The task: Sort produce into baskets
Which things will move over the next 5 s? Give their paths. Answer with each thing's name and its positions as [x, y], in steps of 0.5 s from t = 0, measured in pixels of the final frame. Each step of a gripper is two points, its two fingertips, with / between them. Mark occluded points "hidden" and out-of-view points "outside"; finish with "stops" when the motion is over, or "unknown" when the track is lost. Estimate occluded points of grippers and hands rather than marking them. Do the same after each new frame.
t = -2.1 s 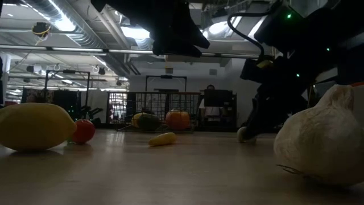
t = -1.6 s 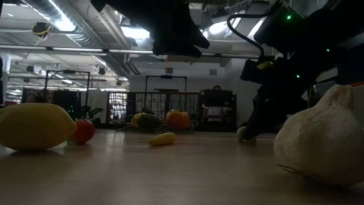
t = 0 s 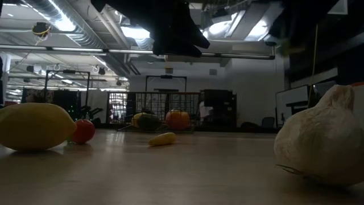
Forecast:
robot's right gripper: [294, 41]/[289, 47] outside outside outside outside outside outside outside outside [362, 12]/[346, 16] outside/[308, 1]

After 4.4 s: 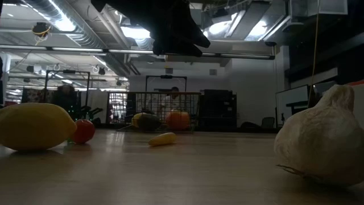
garlic bulb: [322, 140] [322, 140] [322, 140] [322, 140] [320, 139] [318, 138] [316, 138] [322, 117] [328, 97] [343, 37] hidden
robot's right gripper: outside/[362, 24] outside/[316, 2] outside outside [349, 40]/[283, 69] [337, 72]/[280, 89] [353, 133]/[289, 131] [343, 142]/[295, 138] [355, 91]/[313, 96] outside outside

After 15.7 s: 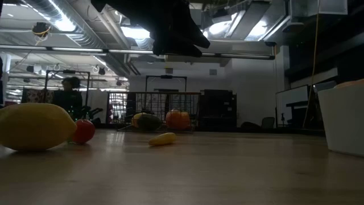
small yellow corn cob: [163, 139] [163, 139] [163, 139] [163, 139] [173, 134] [190, 126] [207, 118] hidden hidden hidden hidden
robot's left gripper: [202, 55]/[209, 47] [202, 55]/[210, 47] [202, 45]/[209, 35] [161, 83]/[172, 73] [153, 132]/[167, 130] [156, 147]/[165, 149] [177, 141]/[179, 142] [258, 63]/[261, 60] outside outside outside

